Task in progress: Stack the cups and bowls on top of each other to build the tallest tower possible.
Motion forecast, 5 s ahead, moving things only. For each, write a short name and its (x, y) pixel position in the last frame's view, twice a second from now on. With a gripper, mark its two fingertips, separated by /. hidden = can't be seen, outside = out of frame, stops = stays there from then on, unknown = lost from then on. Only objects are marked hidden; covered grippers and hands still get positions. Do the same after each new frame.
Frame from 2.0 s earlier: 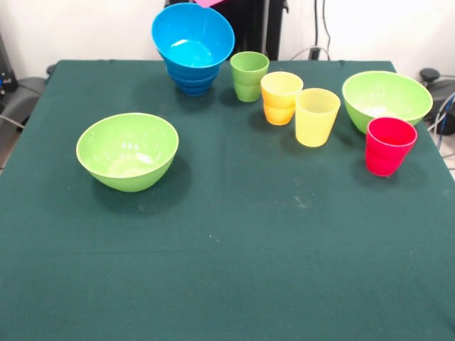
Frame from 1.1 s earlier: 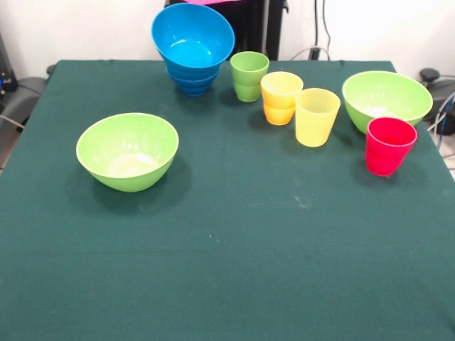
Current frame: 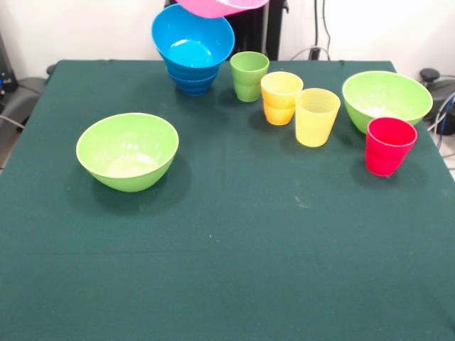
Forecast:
pink bowl: (219, 1) (228, 4) (231, 10) (229, 14) (216, 17) (203, 19) (203, 19) (208, 10) (202, 8) (200, 8) (192, 8)
gripper: outside outside outside outside (162, 4)/(162, 4) (145, 8)/(145, 8) (157, 4)/(157, 4) outside outside outside outside

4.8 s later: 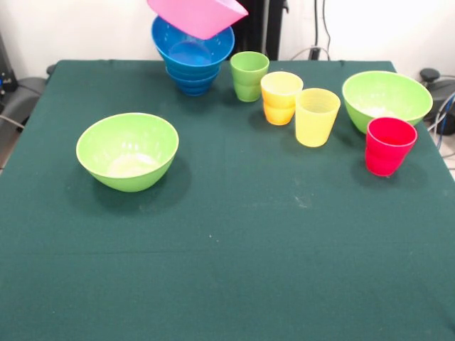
pink bowl: (197, 8) (183, 7) (170, 6) (156, 4) (152, 3) (152, 3) (159, 3) (171, 3) (180, 3) (190, 3) (197, 3)

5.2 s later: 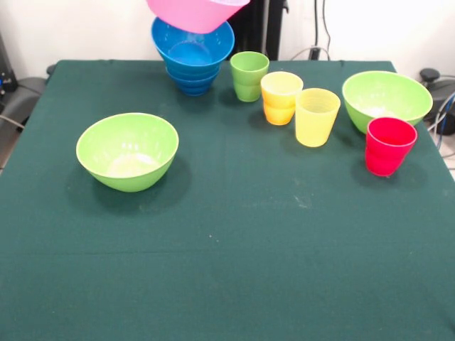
pink bowl: (198, 3) (201, 3) (194, 2) (192, 1) (198, 1) (208, 1) (218, 1) (227, 2) (219, 1) (209, 0) (213, 1)
large blue bowl: (193, 40) (193, 40) (193, 40) (193, 40) (193, 40) (193, 39) (208, 31) (220, 33) (215, 31) (208, 30) (208, 32)
medium blue bowl: (193, 64) (193, 64) (193, 64) (193, 64) (193, 64) (193, 64) (205, 50) (209, 48) (207, 46) stops
small blue bowl: (193, 77) (193, 77) (193, 77) (193, 77) (193, 77) (193, 77) (203, 67) stops

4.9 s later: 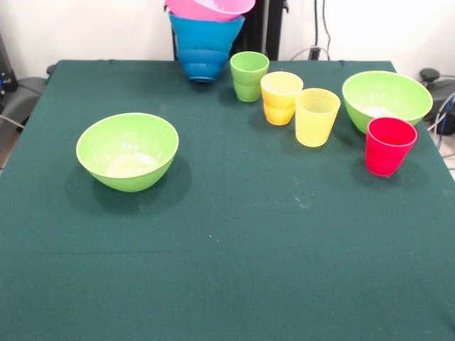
pink bowl: (210, 1) (224, 1) (228, 1) (227, 1) (227, 1) (227, 1) (225, 3) (223, 4) (236, 20) (250, 48) (268, 94)
large blue bowl: (206, 33) (214, 31) (217, 32) (221, 35) (223, 36) (231, 40) (238, 43) (240, 45) (257, 48) (271, 51) (271, 52)
medium blue bowl: (203, 48) (208, 50) (209, 50) (211, 52) (212, 52) (216, 54) (219, 55) (220, 55) (207, 49) (187, 43) (169, 42)
small blue bowl: (203, 67) (205, 68) (205, 68) (206, 69) (206, 69) (207, 67) (209, 65) (209, 64) (200, 62) (186, 61) (174, 60)
green cup: (249, 75) (249, 75) (249, 75) (249, 75) (249, 76) (251, 80) (251, 84) (250, 86) (250, 86) (253, 88) (258, 94)
orange cup: (281, 97) (281, 97) (281, 97) (281, 97) (281, 97) (281, 97) (282, 98) (282, 98) (282, 98) (293, 104) (319, 109)
yellow cup: (316, 117) (316, 117) (316, 117) (316, 117) (316, 117) (316, 117) (316, 117) (316, 117) (316, 117) (329, 120) (359, 141)
red cup: (389, 146) (389, 146) (389, 146) (389, 146) (389, 146) (389, 146) (389, 146) (389, 146) (389, 146) (393, 146) (414, 160)
gripper: outside outside outside outside outside outside outside outside (191, 8)/(191, 8) (205, 37)/(205, 37) (223, 90)/(223, 90)

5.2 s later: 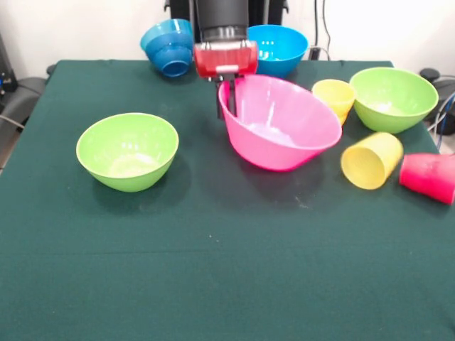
pink bowl: (279, 122) (264, 131) (263, 130) (262, 130) (257, 123) (247, 118) (235, 121) (229, 128) stops
medium blue bowl: (168, 42) (186, 42) (205, 44) (204, 44) (193, 43) (185, 42) (187, 42) (194, 43) stops
small blue bowl: (173, 60) (185, 60) (198, 61) (197, 61) (189, 61) (183, 60) (184, 60) (189, 61) stops
green cup: (262, 98) (263, 100) (262, 98) (262, 99) (261, 92) (256, 90) (251, 92) (245, 94) (236, 91) (227, 88) (221, 86)
red cup: (432, 177) (429, 191) (422, 201) (407, 211) (390, 218) (371, 222) (355, 224) (345, 224) (341, 224) stops
gripper: (231, 121)/(231, 121) (223, 128)/(223, 128) (223, 127)/(223, 127) (220, 124)/(220, 124) (212, 110)/(212, 110) (198, 104)/(198, 104) (205, 104)/(182, 101) (202, 103)/(179, 99) (200, 101)/(177, 96) (192, 75)/(169, 69) (157, 56)/(135, 47)

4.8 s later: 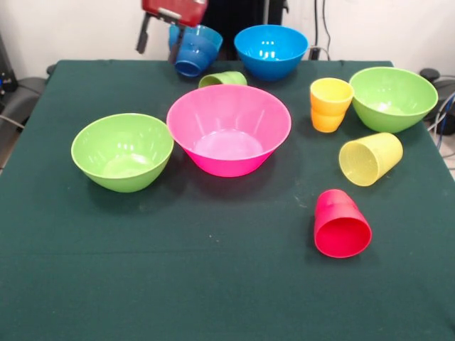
gripper: (174, 64)/(151, 56) (155, 61)/(132, 54) (174, 82)/(149, 77) (196, 82)/(169, 79) (194, 81)/(168, 78) (188, 78)/(161, 74) (196, 76)/(170, 72) (197, 72)/(170, 67) (197, 69)/(170, 64) (195, 64)/(168, 58) (178, 30)/(150, 22)

